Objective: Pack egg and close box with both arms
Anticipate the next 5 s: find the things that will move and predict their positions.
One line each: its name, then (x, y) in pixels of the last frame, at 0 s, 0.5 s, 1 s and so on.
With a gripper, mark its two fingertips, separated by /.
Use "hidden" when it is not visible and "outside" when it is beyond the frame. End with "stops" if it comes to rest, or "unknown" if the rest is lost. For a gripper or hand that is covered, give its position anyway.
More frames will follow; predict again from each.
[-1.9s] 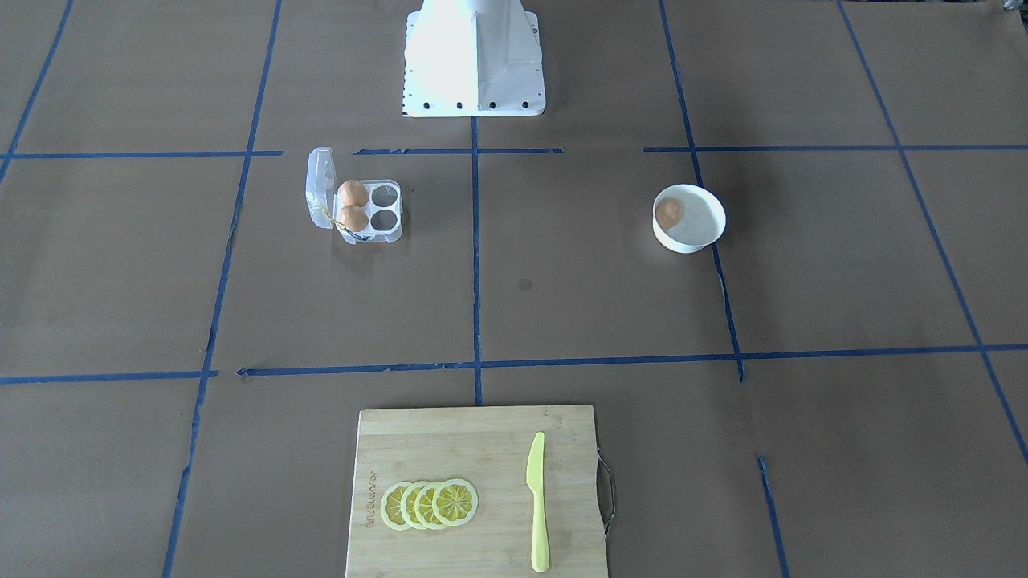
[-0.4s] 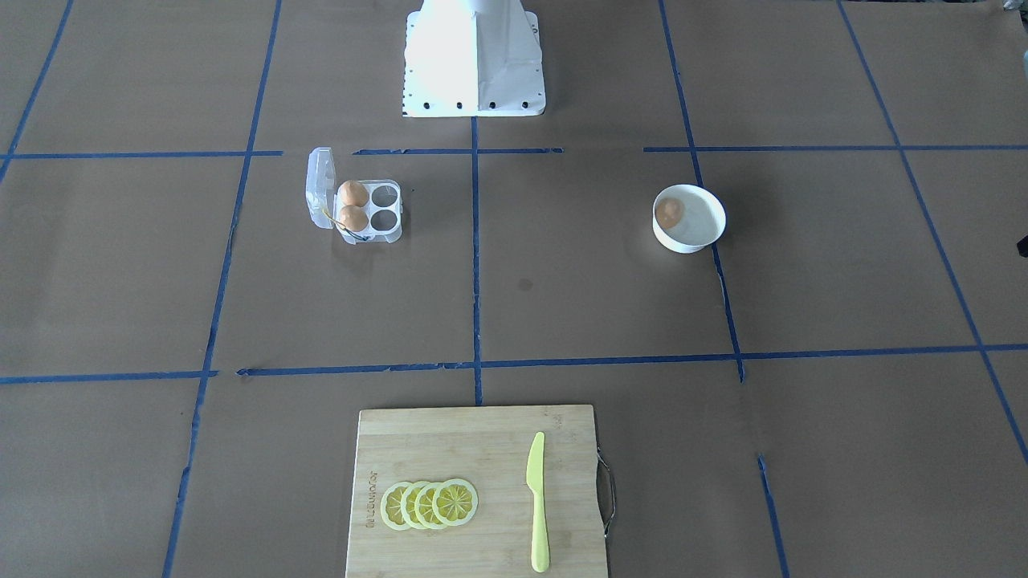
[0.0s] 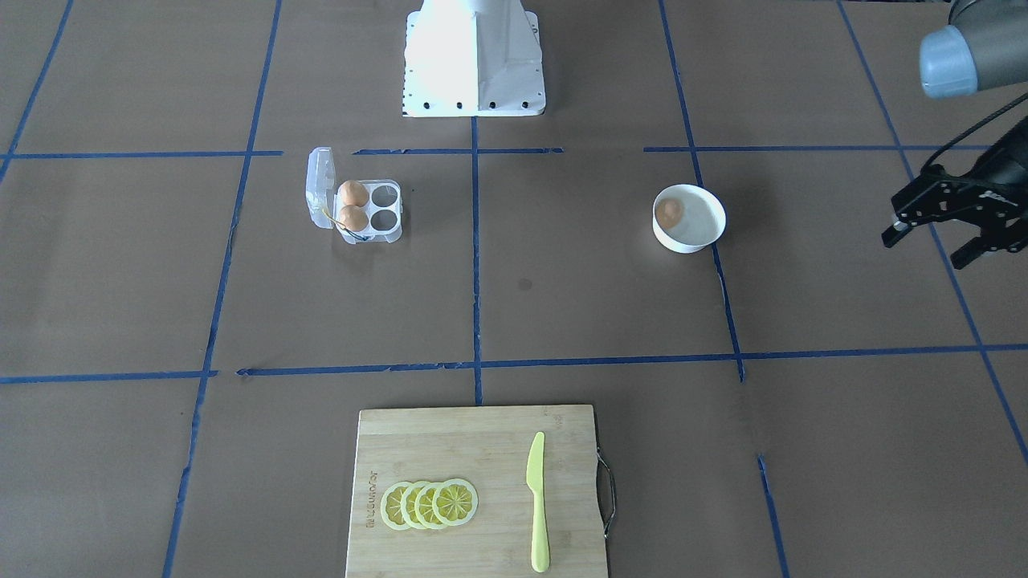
robot's left gripper: (954, 264)/(889, 244) (823, 235)/(764, 225) (740, 213)/(690, 211) (715, 207)/(669, 205) (711, 208)/(668, 207) (704, 212)/(663, 211) (704, 214)/(664, 214) (700, 216)/(660, 215) (697, 214)/(658, 213) stops

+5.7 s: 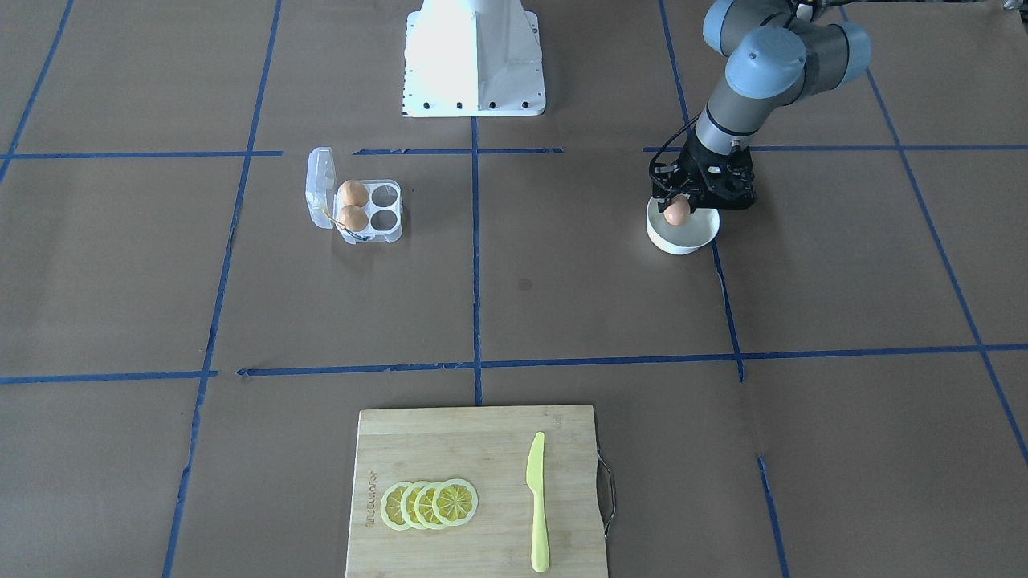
brown egg: (676, 210) (672, 201) (577, 220) (498, 216) (425, 206) (379, 201) (375, 203) (379, 212) stops
robot's left gripper: (688, 210)/(662, 209) (688, 201)/(660, 199) (594, 226)/(565, 216) (481, 216)/(456, 196) (406, 210)/(384, 188) (389, 214)/(367, 192) (386, 215)/(365, 194) (394, 218)/(360, 186) (405, 224)/(362, 184) (468, 231)/(418, 193) (577, 243)/(515, 212)
robot's right gripper: outside outside outside outside outside outside outside outside outside outside (25, 233)/outside

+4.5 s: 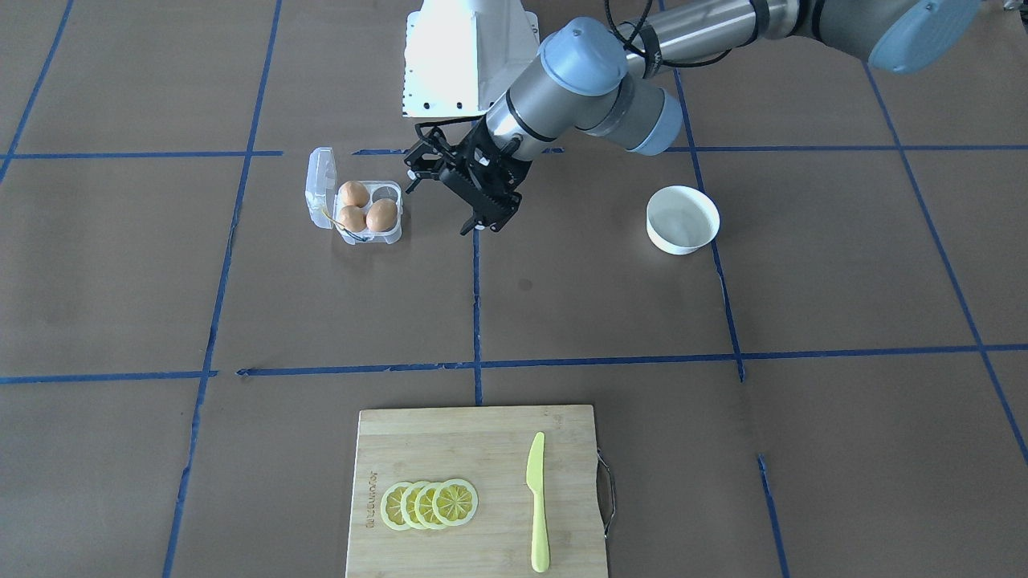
robot's left gripper: (463, 231)/(413, 193) (571, 242)/(509, 211) (731, 273)/(655, 248) (836, 292)/(751, 265) (870, 298)/(783, 269) (904, 302)/(818, 271) (963, 297)/(877, 273) outside outside outside outside
robot's right gripper: outside (17, 232)/outside (169, 231)/(123, 238) (221, 201)/(221, 201) (298, 180)/(298, 180) (399, 165)/(399, 165) (455, 153)/(445, 157) (402, 198)/(342, 214) (170, 249)/(90, 270) outside outside

